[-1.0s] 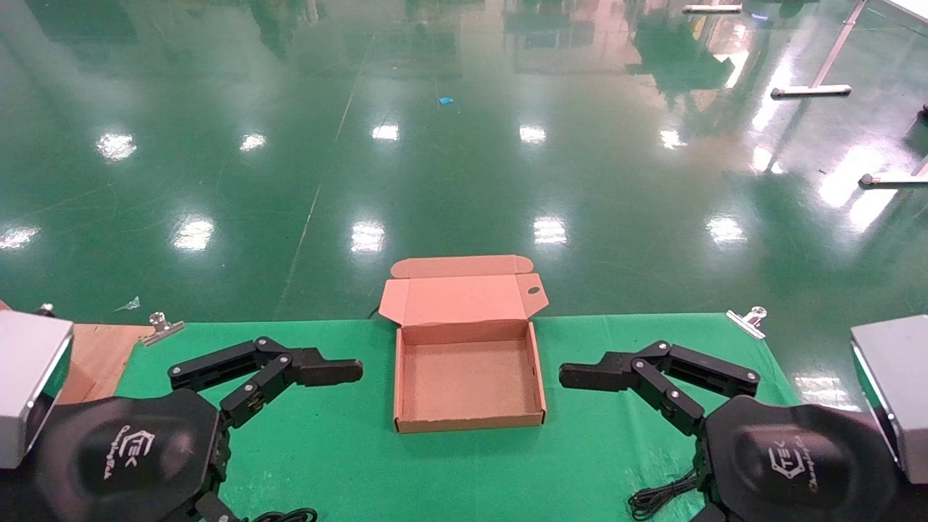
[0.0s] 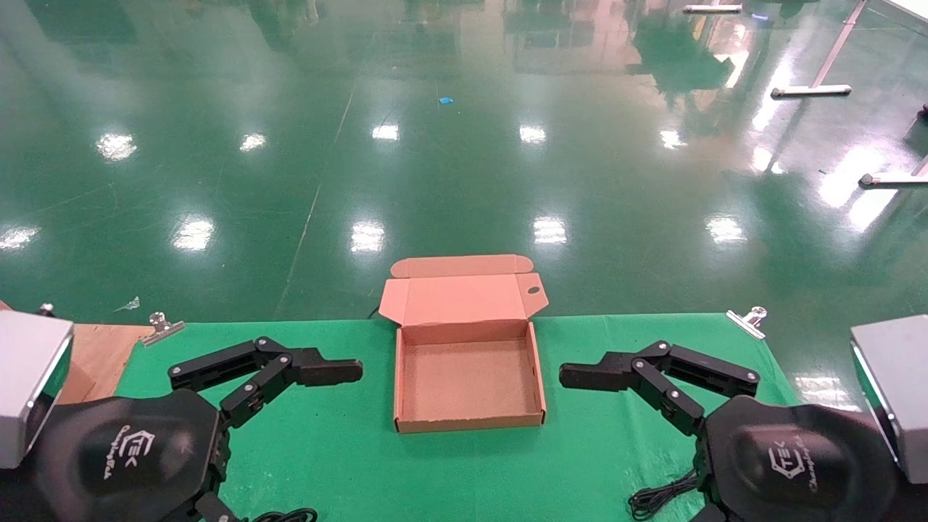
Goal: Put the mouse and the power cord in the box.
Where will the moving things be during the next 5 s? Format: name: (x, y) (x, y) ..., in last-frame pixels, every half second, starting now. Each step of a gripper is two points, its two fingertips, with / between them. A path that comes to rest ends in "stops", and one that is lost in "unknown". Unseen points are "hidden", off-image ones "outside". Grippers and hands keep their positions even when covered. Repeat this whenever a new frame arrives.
black wired mouse: (687, 507) (687, 507) (687, 507) (687, 507) (687, 507) (687, 507) (687, 507) (686, 503) (692, 503) (710, 432) (560, 277)
black bundled power cord: (270, 521) (270, 521) (270, 521) (270, 521) (270, 521) (270, 521) (270, 521) (273, 516) (273, 519) (290, 426) (386, 294)
robot's left gripper: (357, 514)/(358, 386) outside/(341, 456) outside/(269, 499) outside/(264, 502) outside/(261, 495) outside/(257, 491) outside/(255, 497) outside/(260, 518) outside (291, 440)/(293, 430) (368, 317)/(370, 309)
robot's right gripper: outside/(578, 417) outside/(611, 464) outside/(671, 481) outside/(671, 477) outside/(656, 470) outside/(654, 467) (677, 519)/(653, 471) (671, 509)/(658, 483) (668, 493)/(664, 485) (652, 403)/(650, 398) (596, 275)/(595, 271)

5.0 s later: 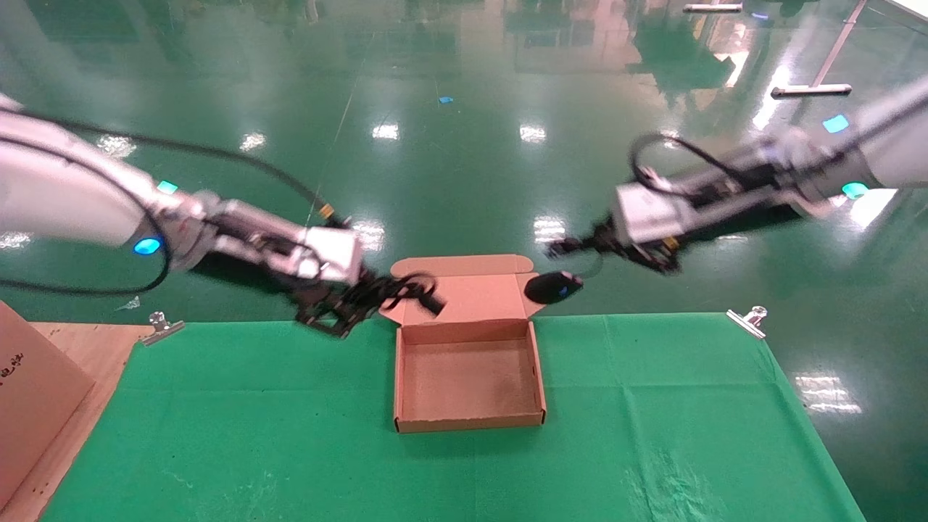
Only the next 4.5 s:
black wired mouse: (560, 277) (558, 270) (581, 349) (554, 358) (514, 350) (474, 341) (464, 354) (461, 373) (460, 385) (461, 390)
black bundled power cord: (386, 294) (441, 262) (458, 328) (465, 347) (470, 356) (475, 364) stops
robot's left gripper: (368, 317)/(370, 309) (427, 283)/(428, 276) (451, 332)/(452, 325) (455, 338)/(457, 327) (450, 328)/(453, 301) (378, 322)/(373, 275) (318, 344)/(309, 289) (319, 350)/(311, 295) (336, 349)/(324, 292) (364, 348)/(345, 286)
robot's right gripper: (596, 275)/(595, 271) (566, 230)/(565, 226) (579, 279)/(578, 275) (587, 295)/(586, 291) (555, 287)/(554, 283) (484, 285)/(483, 281) (450, 327)/(449, 324) (457, 337)/(455, 331) (452, 367)/(449, 342) (450, 405)/(457, 351)

